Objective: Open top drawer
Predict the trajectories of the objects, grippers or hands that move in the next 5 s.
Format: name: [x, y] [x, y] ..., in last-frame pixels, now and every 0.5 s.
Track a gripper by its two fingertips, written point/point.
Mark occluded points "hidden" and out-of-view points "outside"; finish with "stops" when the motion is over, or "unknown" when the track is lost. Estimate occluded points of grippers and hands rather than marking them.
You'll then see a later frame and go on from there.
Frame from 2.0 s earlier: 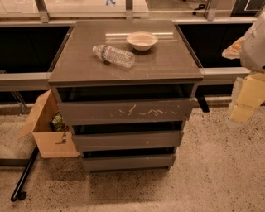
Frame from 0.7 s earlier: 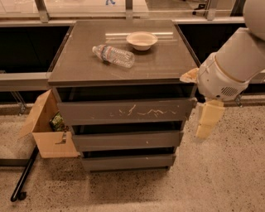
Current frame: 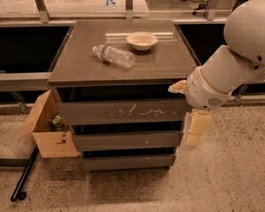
scratched gray drawer: [126, 104] [126, 104] [126, 104] [126, 104] [126, 104] [126, 104] [126, 104] [126, 104] [126, 108] [127, 114] [127, 115]
robot gripper with yellow fingers: [169, 89]/[189, 148] [156, 100]/[174, 149] [150, 101]/[167, 146] [148, 98]/[163, 139] [146, 94]/[160, 133] [143, 95]/[157, 132] [141, 96]/[154, 133] [140, 96]/[152, 132] [142, 104]/[151, 131] [145, 115]/[150, 129] [145, 116]/[149, 127]

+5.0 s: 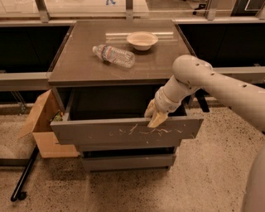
scratched gray drawer: [127, 115] [127, 114] [127, 114] [127, 114] [127, 115] [127, 117] [127, 118] [127, 122] [127, 125] [128, 127] [128, 128]
robot gripper with yellow fingers: [145, 116]/[149, 127] [145, 116]/[149, 126] [145, 110]/[153, 131] [144, 101]/[158, 137] [143, 104]/[159, 142] [143, 113]/[157, 146] [143, 121]/[156, 150] [145, 127]/[151, 141] [147, 132]/[152, 142] [148, 135]/[152, 146] [148, 137]/[153, 147]

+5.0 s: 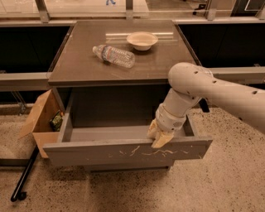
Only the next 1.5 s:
robot gripper with yellow fingers: [148, 137]/[153, 147] [149, 136]/[156, 150] [149, 114]/[171, 143] [149, 91]/[184, 135]

